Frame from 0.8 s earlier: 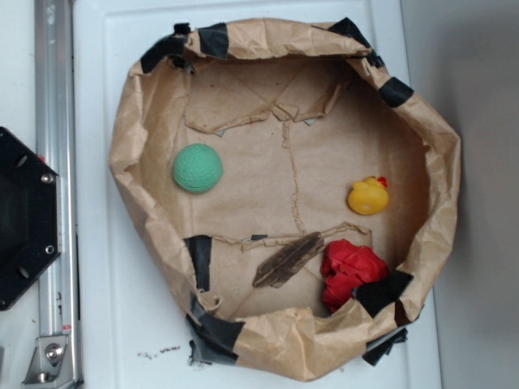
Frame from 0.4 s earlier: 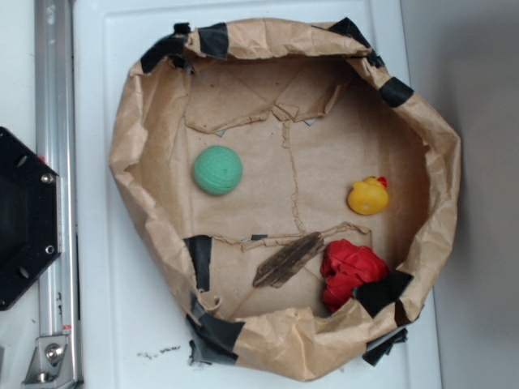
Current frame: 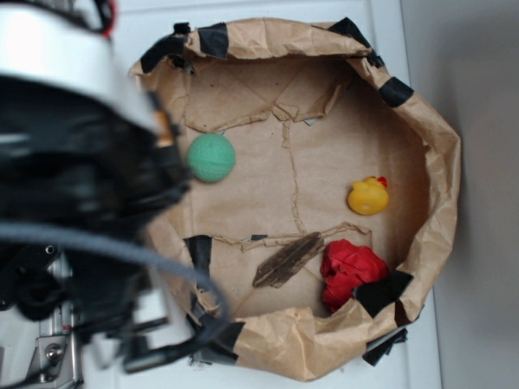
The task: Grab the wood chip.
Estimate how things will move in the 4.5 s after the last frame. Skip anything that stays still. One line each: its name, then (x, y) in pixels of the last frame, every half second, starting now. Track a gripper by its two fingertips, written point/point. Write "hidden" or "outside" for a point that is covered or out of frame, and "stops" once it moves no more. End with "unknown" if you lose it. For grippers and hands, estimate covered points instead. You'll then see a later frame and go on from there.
green ball: (211, 157) (219, 163) (225, 167) (226, 167) (219, 165) hidden (217, 169) (221, 170) (222, 167) (215, 163)
red crumpled paper: (353, 274) (353, 274) (353, 274) hidden (371, 266) (368, 263) stops
black robot gripper: (126, 243)/(130, 166) (242, 220)/(236, 146) (312, 231)/(296, 165) (311, 278)/(287, 227) (304, 271)/(284, 227) (270, 248)/(257, 219) (288, 251)/(276, 225) (302, 255)/(290, 229) (293, 209)/(281, 183) (288, 142)/(276, 113)

